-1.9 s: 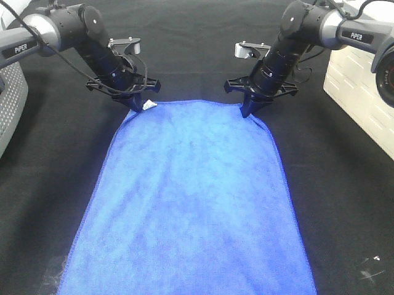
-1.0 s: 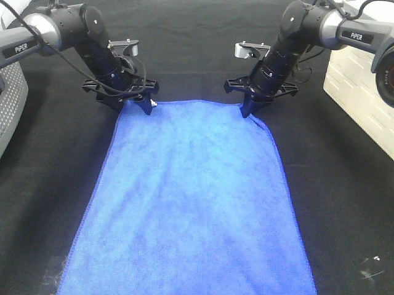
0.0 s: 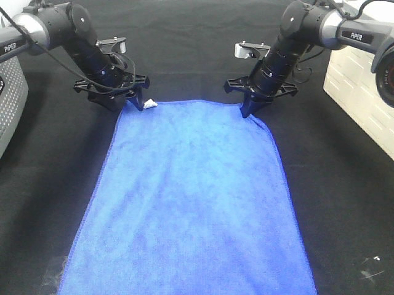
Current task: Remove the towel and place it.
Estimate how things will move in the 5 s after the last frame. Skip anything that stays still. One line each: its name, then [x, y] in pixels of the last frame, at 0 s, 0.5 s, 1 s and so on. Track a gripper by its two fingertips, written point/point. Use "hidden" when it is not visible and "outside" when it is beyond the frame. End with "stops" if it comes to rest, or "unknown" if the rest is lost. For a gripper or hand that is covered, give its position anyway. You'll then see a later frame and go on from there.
blue towel: [190, 207] [190, 207] [190, 206] [189, 205] [189, 194] [189, 184] [189, 183] [189, 187] [189, 188] stops
left gripper: [114, 111]/[141, 111] [130, 111]/[150, 112] [134, 104]/[145, 105] [138, 97]/[142, 97] [139, 71]/[143, 70] [139, 56]/[143, 56] [139, 52]/[143, 51] [140, 62]/[144, 61] [142, 70]/[146, 69] [141, 73]/[149, 72] [138, 75]/[152, 72]
right gripper: [243, 117]/[246, 117] [243, 117]/[246, 117] [241, 107]/[244, 107] [239, 96]/[242, 96] [239, 75]/[242, 76] [243, 55]/[246, 56] [239, 48]/[242, 49] [239, 60]/[242, 60] [244, 66]/[247, 67] [243, 68]/[250, 69] [240, 69]/[252, 71]

